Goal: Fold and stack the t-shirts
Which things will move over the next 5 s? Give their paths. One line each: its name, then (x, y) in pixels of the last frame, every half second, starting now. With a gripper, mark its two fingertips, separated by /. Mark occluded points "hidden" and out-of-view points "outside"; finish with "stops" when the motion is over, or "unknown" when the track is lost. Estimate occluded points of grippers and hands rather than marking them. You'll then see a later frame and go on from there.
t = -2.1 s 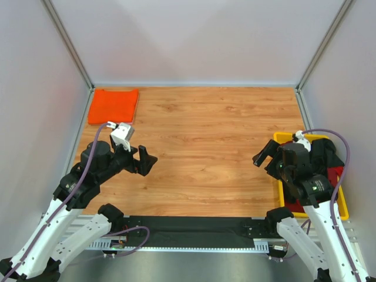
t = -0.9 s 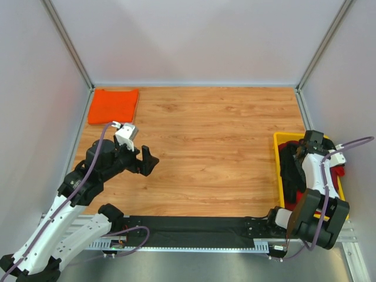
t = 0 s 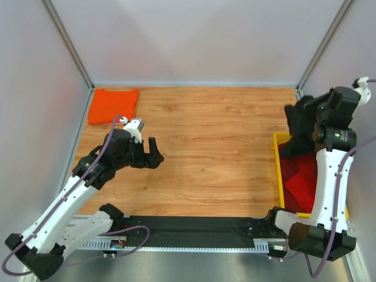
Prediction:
black t-shirt: (301, 126) (218, 135) (193, 157) (190, 165) (190, 165) (191, 165) (193, 148) (198, 135) (206, 143) (206, 140) (203, 137)
robot's left gripper: (145, 156)/(163, 158) (140, 151)/(156, 146) (144, 168)/(159, 162) (148, 167)/(162, 161) (146, 152)/(158, 145) (158, 144)/(158, 144) (150, 104)/(150, 104) (145, 118)/(145, 118) (163, 98)/(163, 98) (186, 79)/(186, 79) (177, 104)/(182, 101)
robot's right gripper: (310, 101)/(310, 101) (228, 100)/(228, 100) (215, 151)/(225, 152) (208, 137)/(216, 137) (207, 131)/(214, 131) (208, 128)/(208, 128) (245, 94)/(245, 94) (272, 117)/(272, 117) (261, 92)/(261, 92) (261, 108)/(261, 108) (262, 108)/(262, 108)

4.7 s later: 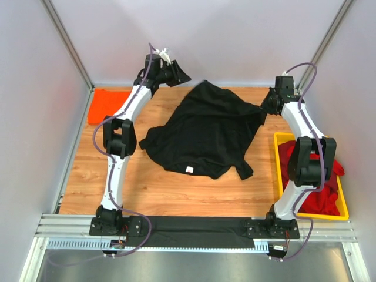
black t-shirt: (204, 133) (203, 139) (204, 140) (206, 130) (207, 125) stops
robot's left gripper: (186, 80)/(190, 78) (176, 119)/(180, 118) (168, 152)/(170, 151) (178, 118)/(181, 118) (175, 128)/(181, 127) (191, 153)/(198, 153) (192, 155)/(196, 155) (170, 152)/(170, 152) (171, 151)/(177, 151) (178, 158)/(186, 157) (179, 155)/(179, 155)
robot's right gripper: (263, 109)/(263, 109) (261, 110)/(261, 110) (258, 117)/(258, 117) (249, 128)/(249, 128) (255, 124)/(255, 124) (260, 121)/(260, 121) (260, 122)/(260, 122) (266, 121)/(266, 121) stops

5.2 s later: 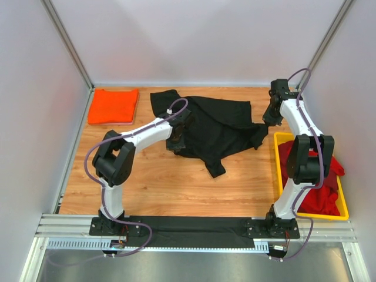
black t-shirt: (207, 125) (203, 128) (198, 130) stops
robot's left gripper: (175, 151)/(175, 151) (151, 137)/(151, 137) (146, 131)/(146, 131) (153, 119)/(153, 119) (151, 124)/(159, 124) (158, 148)/(164, 147) (159, 148)/(165, 147) (156, 148)/(163, 147) (161, 147)/(161, 147) (164, 134)/(164, 134) (172, 132)/(177, 133)
robot's right gripper: (269, 125)/(269, 125) (275, 129)/(275, 129) (278, 126)/(278, 126) (270, 122)/(270, 122) (260, 121)/(265, 124) (261, 136)/(263, 138) (261, 134)/(263, 136) (266, 132)/(266, 132) (267, 132)/(267, 132) (270, 131)/(270, 131) (271, 132)/(271, 132)

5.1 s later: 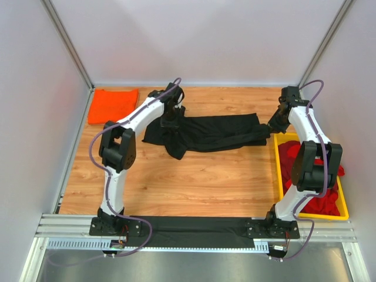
black t-shirt: (199, 132) (199, 132) (199, 132) (199, 132) (199, 132) (199, 132) (199, 131) (199, 131) (198, 131) (197, 130) (197, 142)
robot's left gripper: (170, 131)/(176, 131) (156, 145)/(161, 145) (166, 141)/(171, 141) (167, 138)/(173, 138) (162, 138)/(167, 139) (164, 140)/(169, 141) (167, 137)/(167, 137) (159, 136)/(159, 136) (145, 154)/(145, 154) (126, 114)/(126, 114) (106, 111)/(106, 111)
robot's right gripper: (271, 132)/(271, 132) (271, 132)/(271, 132) (271, 132)/(271, 132) (271, 132)/(271, 132) (271, 132)/(271, 132) (271, 132)/(271, 132) (271, 132)/(271, 132) (271, 132)/(271, 132) (270, 132)/(270, 132) (279, 112)/(279, 112) (286, 114)/(286, 114)

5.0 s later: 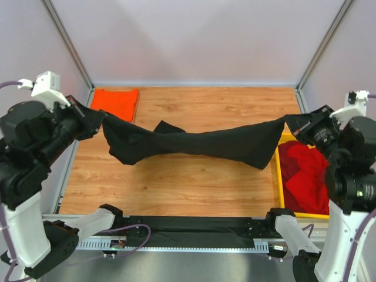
black t-shirt: (197, 143) (203, 122) (192, 117) (188, 127) (195, 153) (195, 153) (194, 151) stops
robot's left gripper: (106, 111)/(106, 111) (129, 55)/(129, 55) (98, 60)/(98, 60) (128, 160)/(128, 160) (130, 178)/(130, 178) (138, 164)/(138, 164) (143, 149)/(143, 149) (152, 140)/(152, 140) (145, 137)/(151, 137) (139, 168)/(147, 166) (142, 179)/(151, 176)
robot's right gripper: (286, 114)/(286, 114) (277, 50)/(277, 50) (289, 62)/(289, 62) (269, 142)/(269, 142) (265, 171)/(265, 171) (266, 170)/(266, 170) (268, 166)/(268, 166) (267, 162)/(267, 162) (264, 160)/(266, 161) (261, 168)/(265, 172) (258, 180)/(263, 186)

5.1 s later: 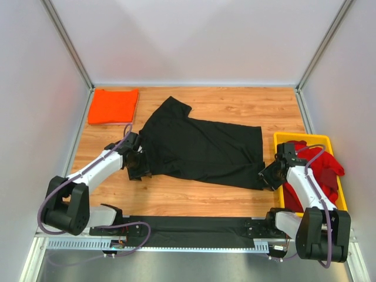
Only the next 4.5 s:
robot's left gripper: (142, 179)/(151, 176) (140, 176)/(147, 174) (137, 171)/(137, 171) (129, 170)/(137, 168) (147, 150)/(155, 147) (154, 148)/(160, 145) (156, 150)/(159, 149) (162, 143)/(162, 143) (165, 141)/(165, 141) (172, 139)/(172, 139)
robot's right gripper: (258, 180)/(263, 186) (260, 181)/(263, 184) (263, 183)/(263, 183) (261, 181)/(264, 185) (242, 164)/(249, 167) (225, 153)/(232, 154) (227, 151)/(235, 152) (230, 152)/(237, 153) stops

